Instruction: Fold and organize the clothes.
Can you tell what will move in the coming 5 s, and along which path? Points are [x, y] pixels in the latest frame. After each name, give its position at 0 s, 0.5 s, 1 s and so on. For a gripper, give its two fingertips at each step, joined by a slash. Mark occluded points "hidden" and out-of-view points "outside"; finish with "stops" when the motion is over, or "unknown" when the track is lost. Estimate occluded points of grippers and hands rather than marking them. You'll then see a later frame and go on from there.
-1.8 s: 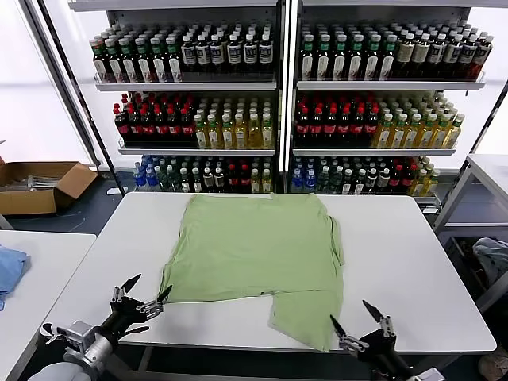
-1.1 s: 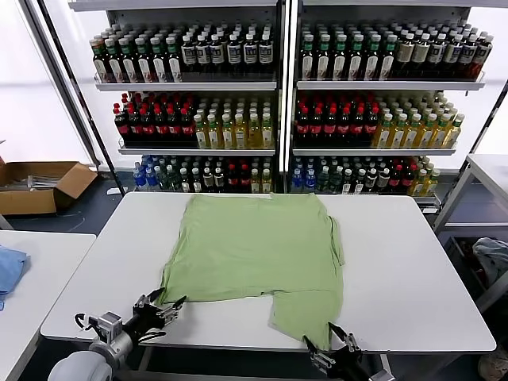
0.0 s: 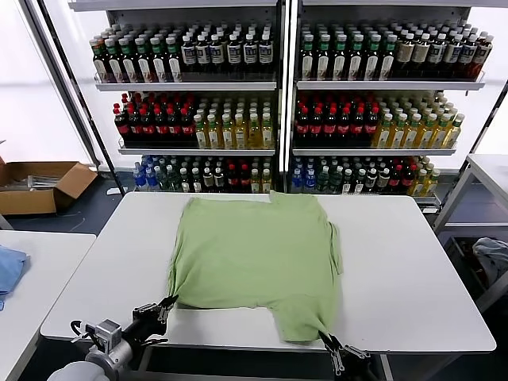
light green polo shirt: [260, 257] [260, 263] [262, 252] [262, 247] [262, 247] [262, 247] [262, 248] [261, 253] [259, 267] [257, 276] [257, 276]
robot's left gripper: [175, 296]/[177, 296] [175, 294]/[176, 295] [179, 269]/[181, 270] [186, 254]/[189, 255] [167, 251]/[184, 258] [164, 263]/[190, 273] [175, 272]/[188, 277] [177, 278]/[179, 279] [168, 306]/[170, 307] [151, 312]/[163, 316] [133, 292]/[162, 302]
robot's right gripper: [324, 336]/[322, 337] [328, 314]/[325, 315] [334, 258]/[332, 258] [329, 248]/[322, 249] [348, 259]/[323, 265] [346, 280]/[322, 284] [336, 288]/[329, 289] [337, 295]/[335, 296] [339, 315]/[337, 315] [354, 299]/[337, 303] [358, 250]/[330, 257]

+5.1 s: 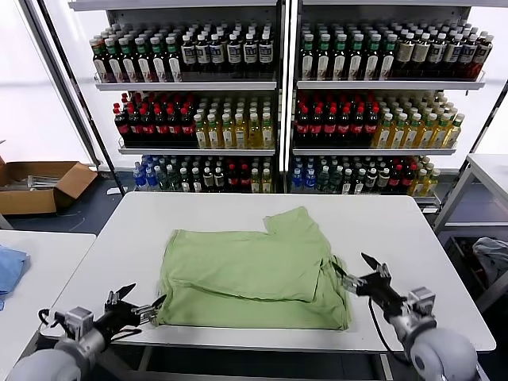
light green polo shirt: [257, 276] [257, 276] [257, 276] [257, 276] [257, 276] [257, 275] [256, 276] [254, 281] [253, 290] [253, 295] [253, 295]
robot's left gripper: [136, 286]/[165, 295] [156, 251]/[181, 258] [158, 229]/[181, 233] [167, 233]/[190, 236] [175, 238]/[192, 241] [183, 238]/[186, 239] [184, 224]/[185, 224] [174, 229]/[175, 230] [166, 257]/[167, 257] [158, 279]/[163, 281] [136, 276]/[160, 281]
robot's right gripper: [352, 239]/[326, 247] [331, 212]/[309, 219] [319, 209]/[299, 215] [312, 215]/[293, 221] [305, 218]/[298, 220] [299, 212]/[298, 212] [298, 204]/[296, 205] [309, 221]/[308, 221] [323, 267]/[321, 267] [346, 275]/[337, 277] [407, 261]/[380, 265]

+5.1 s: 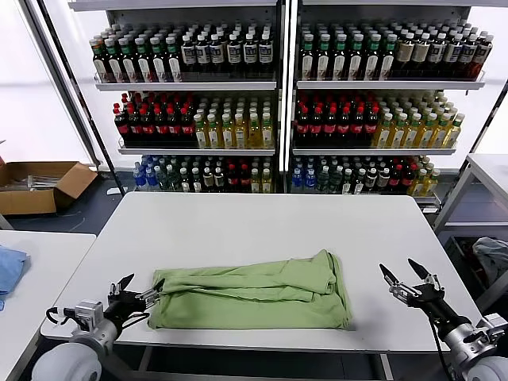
light green polo shirt: [253, 295] [253, 295] [252, 295] [227, 293] [175, 287] [161, 281] [180, 285] [187, 289] [191, 290] stops
robot's left gripper: [135, 276]/[163, 280] [144, 291]/[175, 289] [166, 301]/[179, 300] [158, 293]/[160, 293] [87, 259]/[90, 259] [90, 232]/[92, 231] [154, 250]/[156, 250] [207, 282]/[211, 283] [219, 278]/[241, 281] [166, 268]/[194, 262] [127, 284]/[156, 276]
robot's right gripper: [411, 260]/[383, 264] [411, 259]/[382, 264] [404, 254]/[374, 261] [405, 250]/[375, 256] [405, 246]/[375, 253] [408, 247]/[378, 252] [408, 247]/[378, 253] [404, 250]/[374, 256] [400, 252]/[371, 257] [392, 255]/[363, 261] [390, 257]/[361, 263]

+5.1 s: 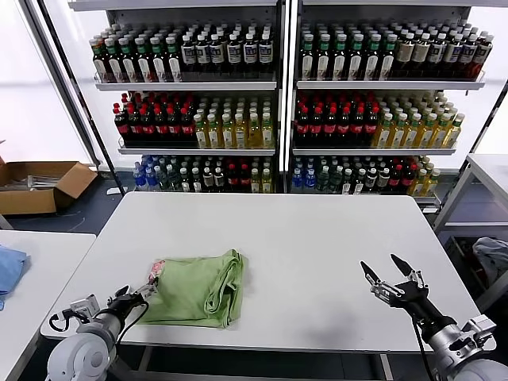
light green polo shirt: [193, 291] [193, 291] [194, 291] [173, 288] [152, 285] [141, 282] [169, 280] [197, 278] [222, 278] [242, 281] [250, 283]
robot's left gripper: [129, 287]/[157, 278] [139, 291]/[166, 283] [151, 292]/[176, 284] [162, 292]/[171, 289] [157, 285]/[159, 284] [80, 265]/[82, 264] [57, 237]/[60, 236] [177, 255]/[180, 255] [258, 248]/[266, 247] [238, 245]/[263, 243] [164, 243]/[195, 238]
robot's right gripper: [391, 256]/[362, 262] [386, 257]/[357, 263] [383, 258]/[354, 264] [386, 256]/[357, 262] [384, 252]/[354, 258] [383, 251]/[354, 256] [388, 247]/[358, 252] [399, 249]/[368, 253] [394, 251]/[362, 255] [361, 262]/[330, 269] [312, 275]/[286, 283]

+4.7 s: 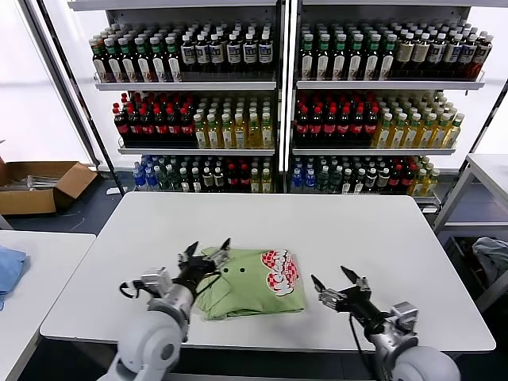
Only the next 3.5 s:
light green polo shirt: [250, 283] [250, 283] [251, 283] [260, 283] [270, 284] [277, 284] stops
robot's left gripper: [205, 244]/[235, 241] [148, 244]/[179, 238] [134, 246]/[165, 238] [132, 248]/[162, 238] [131, 248]/[162, 237] [131, 250]/[163, 240] [125, 250]/[156, 240] [123, 248]/[155, 242]
robot's right gripper: [340, 269]/[311, 277] [298, 276]/[278, 283] [294, 283]/[288, 286] [319, 287]/[316, 288] [323, 269]/[304, 277] [301, 273]/[275, 283] [336, 244]/[308, 254] [398, 256]/[367, 260]

